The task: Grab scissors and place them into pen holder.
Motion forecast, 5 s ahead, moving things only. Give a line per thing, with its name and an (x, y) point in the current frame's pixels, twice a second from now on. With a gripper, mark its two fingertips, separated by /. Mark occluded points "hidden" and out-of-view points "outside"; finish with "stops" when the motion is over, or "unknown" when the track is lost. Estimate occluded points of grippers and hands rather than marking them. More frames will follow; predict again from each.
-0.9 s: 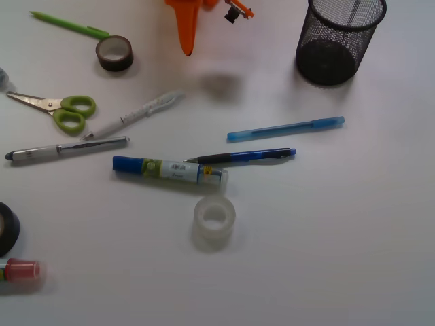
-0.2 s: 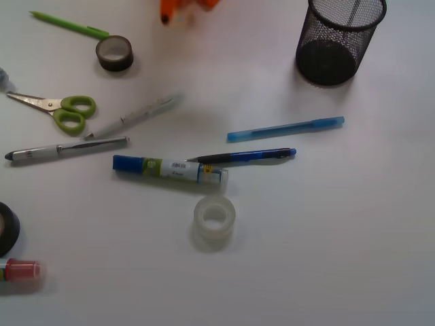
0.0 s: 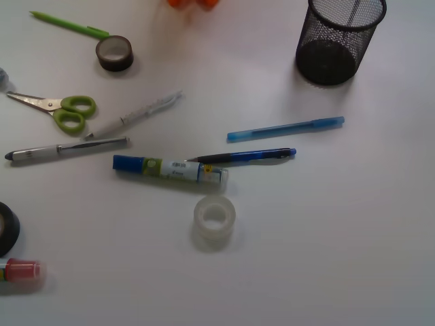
green-handled scissors: (61, 109) (61, 109) (61, 109) (61, 109) (61, 109) (61, 109) (61, 109) (64, 103) (30, 60) hidden hidden
orange gripper: outside (58, 60)/(92, 43) (35, 80)/(63, 55) (66, 96)/(81, 78) (71, 107)/(83, 89) (66, 113)/(79, 95) (72, 119)/(83, 101) (78, 116)/(86, 103) (39, 75)/(46, 65) outside outside

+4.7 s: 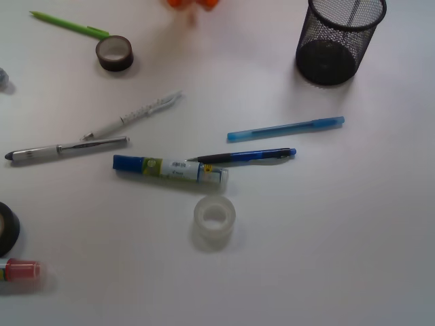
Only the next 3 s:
green-handled scissors: hidden hidden hidden (331, 1) (337, 4) (336, 18) (334, 32)

